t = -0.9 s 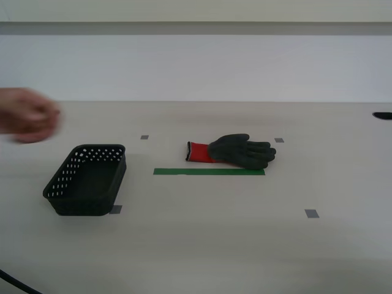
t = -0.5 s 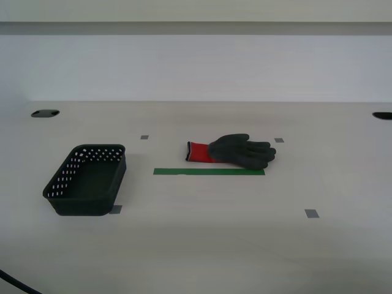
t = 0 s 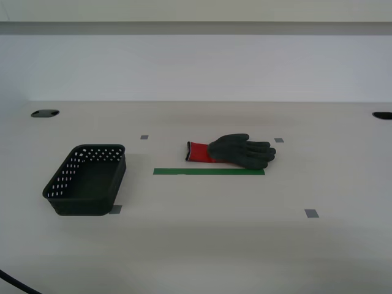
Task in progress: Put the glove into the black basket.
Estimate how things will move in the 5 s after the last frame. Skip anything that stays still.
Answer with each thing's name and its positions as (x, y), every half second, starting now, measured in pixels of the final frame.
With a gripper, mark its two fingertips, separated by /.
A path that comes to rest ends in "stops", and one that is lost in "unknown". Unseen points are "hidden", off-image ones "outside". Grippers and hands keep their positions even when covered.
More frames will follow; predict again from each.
black glove with red cuff: (232, 151) (232, 151) (232, 151) (232, 151) (232, 151) (232, 151) (232, 151) (233, 150) (234, 150) (232, 151) (231, 137)
robot's left gripper: outside outside outside outside (204, 63)/(204, 63) (224, 113)/(224, 113) (223, 126)/(223, 126) (232, 151)/(232, 151) (221, 139)/(232, 143) (222, 153)/(238, 157) (228, 145)/(228, 145)

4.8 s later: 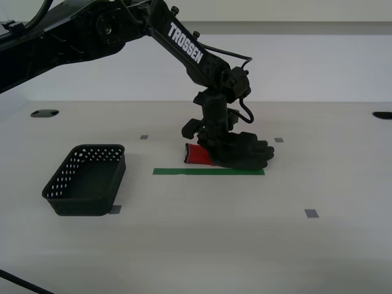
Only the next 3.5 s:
black glove with red cuff: (230, 153) (232, 117) (222, 89) (159, 94) (96, 100) (86, 146) (92, 158) (93, 157)
robot's left gripper: (217, 158)/(223, 160) (225, 138)/(225, 138) (214, 69)/(214, 69) (164, 33)/(164, 33) (86, 59)/(86, 59) (70, 135)/(70, 135) (85, 147)/(85, 147) (71, 149)/(90, 149)

